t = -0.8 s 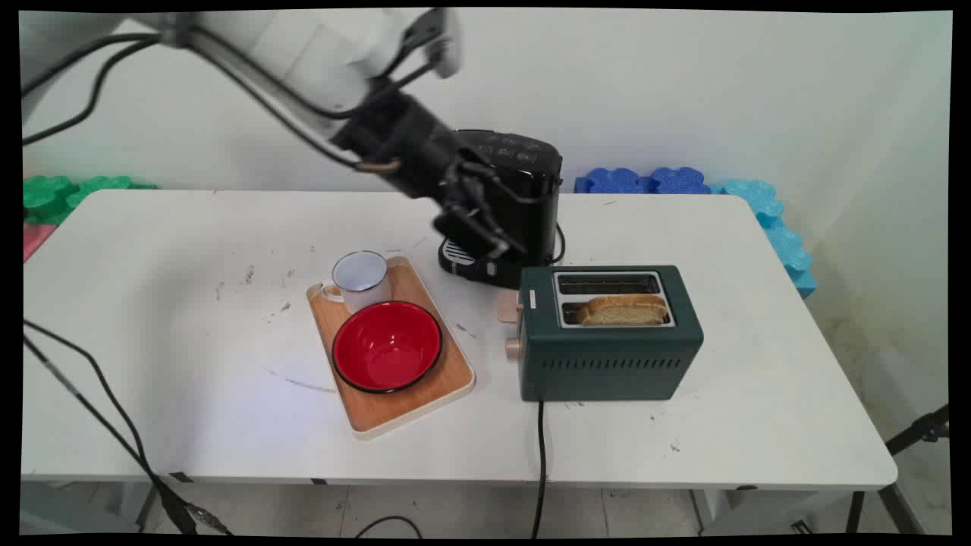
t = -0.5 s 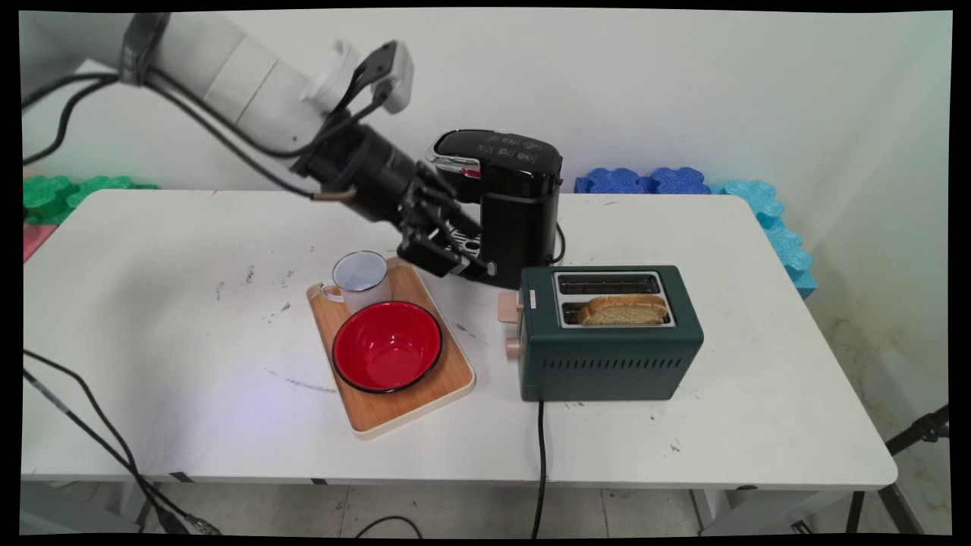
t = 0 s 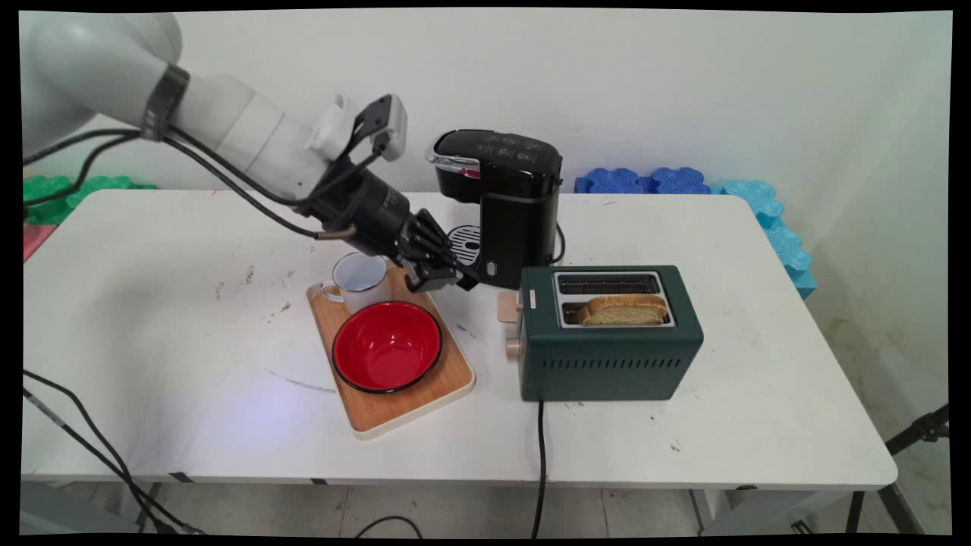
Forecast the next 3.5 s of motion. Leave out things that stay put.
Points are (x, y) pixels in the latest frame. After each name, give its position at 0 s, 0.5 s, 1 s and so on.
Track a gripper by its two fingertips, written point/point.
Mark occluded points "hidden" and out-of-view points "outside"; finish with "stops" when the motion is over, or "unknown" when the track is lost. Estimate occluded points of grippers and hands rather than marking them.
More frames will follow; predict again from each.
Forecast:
beige toaster lever: (508, 306) (508, 306) (508, 306) (508, 308) (508, 312) (508, 320) (509, 325) (510, 328)
black robot gripper: (467, 288)/(475, 281) (480, 301)/(488, 293) (496, 299)/(503, 291) (504, 304)/(512, 297) (510, 310)/(518, 303) (508, 318)/(514, 311) (505, 324)/(511, 316) (503, 328)/(509, 321)

